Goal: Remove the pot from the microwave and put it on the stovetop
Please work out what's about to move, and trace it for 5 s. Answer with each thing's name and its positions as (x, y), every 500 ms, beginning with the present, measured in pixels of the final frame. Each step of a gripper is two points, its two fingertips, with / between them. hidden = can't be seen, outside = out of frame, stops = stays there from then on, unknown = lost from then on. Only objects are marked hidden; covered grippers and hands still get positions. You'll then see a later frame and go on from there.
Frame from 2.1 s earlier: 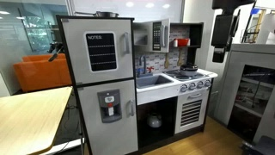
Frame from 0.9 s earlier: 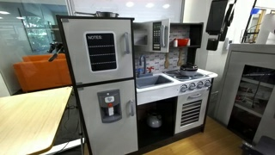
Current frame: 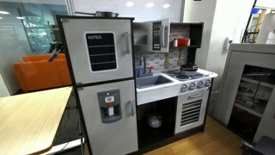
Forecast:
gripper: outside/(198, 1) outside outside (183, 9)/(174, 10) (180, 11)/(170, 12) (177, 28)/(168, 30) (178, 30)/(169, 32) (172, 33)/(164, 36) (170, 34)/(162, 36) stops

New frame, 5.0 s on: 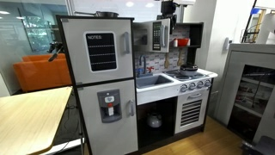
gray pot with black handle: (151, 40) (151, 40) (151, 40) (151, 40) (151, 40) (151, 40) (152, 40) (154, 40) hidden (164, 42) (168, 44)
gripper: (170, 34)/(161, 37) (172, 33)/(163, 36) (176, 31)/(168, 34) (174, 34)/(166, 37) (170, 35)/(162, 38) (167, 37)/(163, 39) (167, 38)/(164, 39) (169, 36)/(166, 38) (171, 35)/(168, 36) (177, 36)/(174, 36) (182, 37)/(179, 38)

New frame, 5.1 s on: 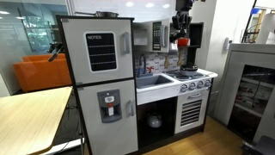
gray pot with black handle: (169, 44) (173, 48) (173, 52) (174, 57) (176, 60) (178, 63) (179, 66) (178, 68) (179, 70) (179, 72) (179, 73)
gripper: (183, 37)/(179, 38) (188, 40)/(184, 40) (186, 46)/(182, 46) (187, 51)/(183, 52) (192, 55)/(188, 56) (194, 61)/(190, 62) (194, 64)/(190, 65) (193, 66)/(189, 67) (193, 67)/(189, 68) (194, 70)/(190, 72) (195, 71)/(189, 74)

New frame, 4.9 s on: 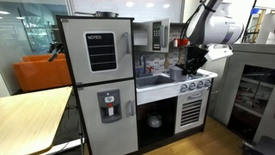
gripper: (194, 72)/(189, 74) (197, 68)/(187, 72) (204, 68)/(193, 72) (206, 59)/(194, 62) (212, 51)/(199, 53) (218, 42)/(205, 44) (213, 37)/(204, 38) (203, 31)/(200, 31) (192, 29)/(193, 28) (174, 27)/(176, 27) (157, 27)/(157, 28)

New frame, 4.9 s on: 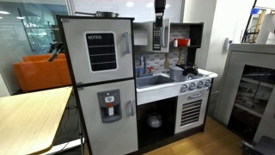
gripper: (159, 27)/(159, 28) (152, 31)/(151, 33) (151, 34)/(150, 37) (156, 33)/(155, 39) (158, 33)/(157, 40) (159, 32)/(158, 40) (166, 32)/(165, 40) (166, 32)/(167, 41) (165, 33)/(168, 42) (165, 37)/(168, 46) (160, 38)/(163, 47)

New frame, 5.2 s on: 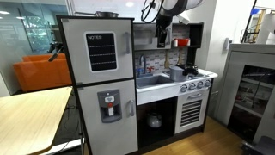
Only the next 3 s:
gripper: (156, 37)/(159, 46) (152, 37)/(154, 46) (151, 37)/(153, 46) (152, 37)/(153, 46) (159, 32)/(160, 41) (168, 30)/(170, 40) (184, 32)/(185, 40)

